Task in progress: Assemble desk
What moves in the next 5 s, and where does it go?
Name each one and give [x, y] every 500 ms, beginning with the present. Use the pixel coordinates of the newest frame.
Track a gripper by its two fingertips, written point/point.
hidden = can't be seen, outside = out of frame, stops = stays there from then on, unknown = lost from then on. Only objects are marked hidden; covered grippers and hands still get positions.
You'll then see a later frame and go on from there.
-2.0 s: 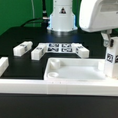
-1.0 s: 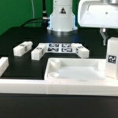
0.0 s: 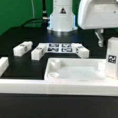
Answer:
gripper: [106, 45]/outside [107, 47]/outside [109, 47]/outside [112, 47]/outside [110, 46]/outside [109, 46]/outside [108, 46]/outside [105, 45]/outside [109, 47]/outside [112, 48]/outside [114, 48]/outside

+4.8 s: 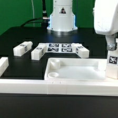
gripper: [113, 49]/outside [115, 47]/outside [113, 47]/outside [110, 47]/outside [108, 47]/outside [104, 48]/outside [107, 49]/outside [113, 51]/outside [114, 51]/outside [114, 50]/[117, 47] [112, 49]/outside

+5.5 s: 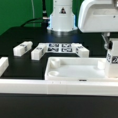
white desk leg: [113, 58] [113, 59] [112, 59] [112, 59] [112, 59] [112, 59] [112, 59] [112, 59] [112, 59] [110, 59] [103, 59]
white desk top: [81, 70] [81, 70] [81, 70] [81, 70] [81, 70] [81, 70] [81, 70] [81, 70] [81, 70] [79, 69] [74, 68]
gripper: [111, 48]/outside [109, 48]/outside [108, 48]/outside [103, 47]/outside [105, 49]/outside [107, 51]/outside [108, 51]/outside [112, 50]/outside [109, 49]/outside [106, 49]/[117, 49] [98, 48]/[109, 50]

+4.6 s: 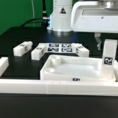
white desk leg: [109, 59] [102, 59] [105, 58] stops
white desk top: [78, 69] [74, 68] [75, 69] stops
gripper: [105, 49]/[116, 49] [97, 48]/[109, 50] [96, 41]/outside [89, 32]/[113, 33] [89, 33]/[114, 33] [89, 35]/[110, 34] [86, 36]/[106, 35] [85, 45]/[102, 44] [84, 46]/[101, 45] [83, 44]/[99, 43] [80, 46]/[94, 44]

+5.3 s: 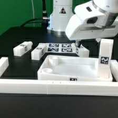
white desk leg: [81, 50] [81, 50] [81, 50] [81, 50] [81, 50] [81, 50] [80, 49] [78, 46] [76, 43] [74, 37] [71, 29]
gripper: [79, 46]/[94, 45] [76, 47]/[91, 46] [77, 48]/[91, 46] [77, 48]/[91, 46] [77, 50]/[90, 48] [76, 52]/[90, 49] [76, 54]/[90, 51] [80, 53]/[86, 52] [80, 50]/[86, 49] [76, 31]/[83, 30] [74, 29]/[81, 28]

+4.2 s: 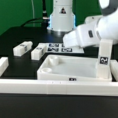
white desk leg: [75, 41] [73, 34] [70, 26] [70, 28] [70, 31] [67, 32] [62, 32] [57, 33] [46, 36] [44, 36] [43, 41]
gripper: [78, 42]/[85, 41] [76, 30]/[82, 29] [70, 22]/[78, 21] [70, 21]/[78, 21] [66, 16]/[76, 15] [61, 18]/[71, 18] [60, 17]/[70, 15] [49, 18]/[60, 16] [39, 18]/[49, 18] [38, 18]/[49, 17] [37, 24]/[48, 24]

